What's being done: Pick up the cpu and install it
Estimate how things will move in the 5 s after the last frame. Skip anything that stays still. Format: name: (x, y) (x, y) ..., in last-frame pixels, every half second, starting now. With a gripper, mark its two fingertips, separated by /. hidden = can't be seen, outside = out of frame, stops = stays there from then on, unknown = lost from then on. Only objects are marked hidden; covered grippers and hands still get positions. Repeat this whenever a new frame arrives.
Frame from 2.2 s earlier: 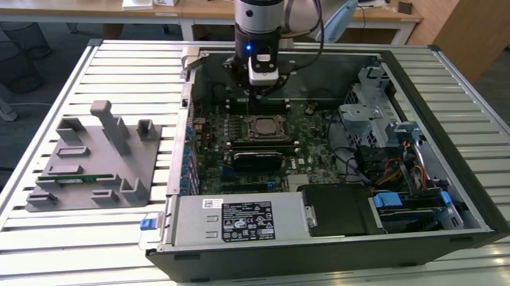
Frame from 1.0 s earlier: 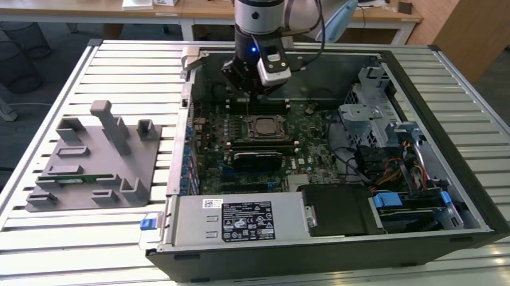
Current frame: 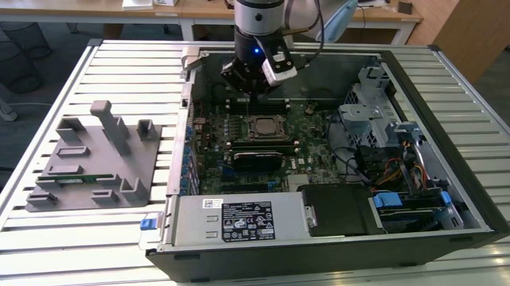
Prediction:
metal CPU socket lever: (248, 106) (248, 106) (248, 106) (248, 106) (248, 106) (248, 106) (248, 106) (254, 107) (262, 110) stops
gripper: (253, 110)/(253, 110) (251, 107)/(251, 107) (249, 107)/(249, 107) (244, 108)/(244, 108) (240, 107)/(240, 107) (240, 105)/(239, 105) (241, 104)/(240, 104) (245, 103)/(244, 103) (250, 103)/(250, 103) (256, 103)/(256, 103) (256, 102)/(256, 102)

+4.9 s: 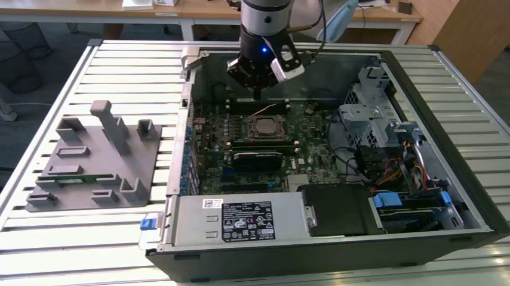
gripper: (256, 102)/(256, 102) (257, 104)/(257, 104) (257, 106)/(257, 106) (258, 108)/(258, 108) (259, 110)/(259, 110) (261, 110)/(261, 110) (262, 110)/(262, 110) (263, 110)/(263, 110) (265, 110)/(265, 110) stops

